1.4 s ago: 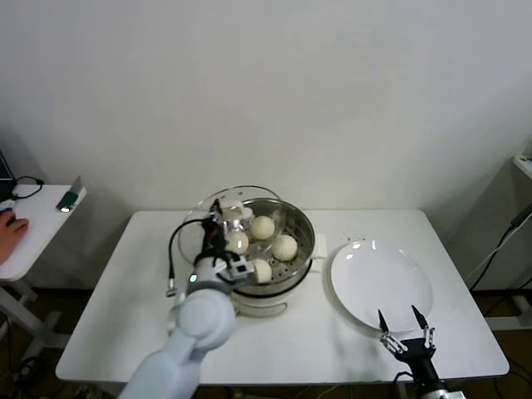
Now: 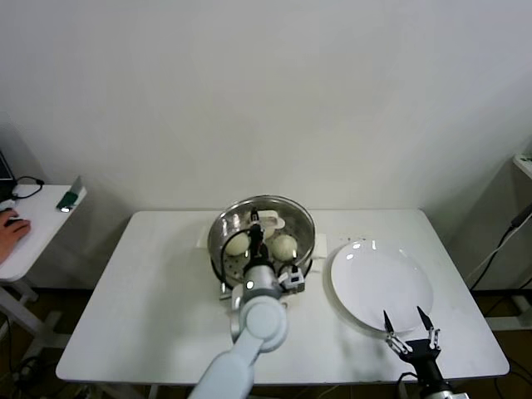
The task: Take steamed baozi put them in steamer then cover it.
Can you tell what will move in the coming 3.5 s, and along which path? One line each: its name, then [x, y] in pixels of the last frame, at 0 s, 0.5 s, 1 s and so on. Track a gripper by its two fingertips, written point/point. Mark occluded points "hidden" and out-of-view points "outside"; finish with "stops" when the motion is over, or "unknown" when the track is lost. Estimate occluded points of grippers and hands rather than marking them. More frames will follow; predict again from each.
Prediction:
robot's left gripper: [254, 208]/[254, 211] [253, 212]/[254, 214] [254, 214]/[254, 216] [253, 202]/[256, 219] [242, 201]/[254, 227] [232, 212]/[251, 238] [176, 221]/[211, 237] [141, 262]/[176, 266]

